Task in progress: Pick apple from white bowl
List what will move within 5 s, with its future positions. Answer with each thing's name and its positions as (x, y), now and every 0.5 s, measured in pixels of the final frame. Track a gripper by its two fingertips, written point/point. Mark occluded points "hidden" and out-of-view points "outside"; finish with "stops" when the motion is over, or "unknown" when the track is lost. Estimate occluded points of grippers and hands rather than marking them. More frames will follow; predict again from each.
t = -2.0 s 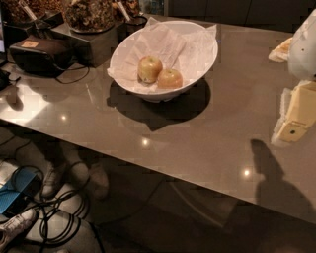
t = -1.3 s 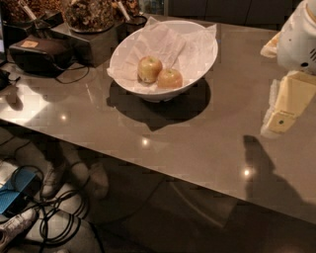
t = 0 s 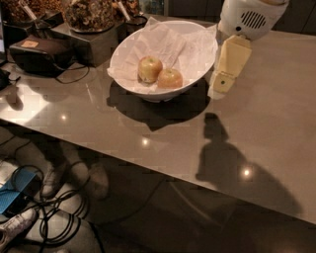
robot gripper with yellow fingers: (215, 96)/(219, 27) (207, 90)/(214, 24) (198, 84)/(208, 21) (189, 76)/(202, 18) (174, 69)/(190, 15) (163, 70)/(179, 19) (158, 74)/(172, 26) (156, 79)/(169, 32) (153, 84)/(165, 38) (154, 86)/(165, 42) (157, 85)/(168, 42)

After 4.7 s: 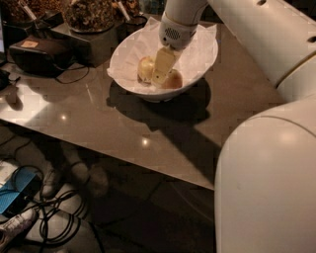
red-yellow apple with sticker: (170, 81) (170, 81) (170, 81) (170, 81) (170, 81) (168, 80) (168, 80) (168, 79) (167, 77) (164, 71) (161, 64)
robot gripper with yellow fingers: (156, 85)/(166, 42) (158, 85)/(169, 43) (159, 87)/(169, 46) (159, 91)/(169, 51) (161, 90)/(171, 54) (165, 93)/(173, 64) (167, 94)/(173, 69) (166, 93)/(173, 71) (166, 91)/(172, 69) (163, 86)/(169, 63) (160, 80)/(167, 57)

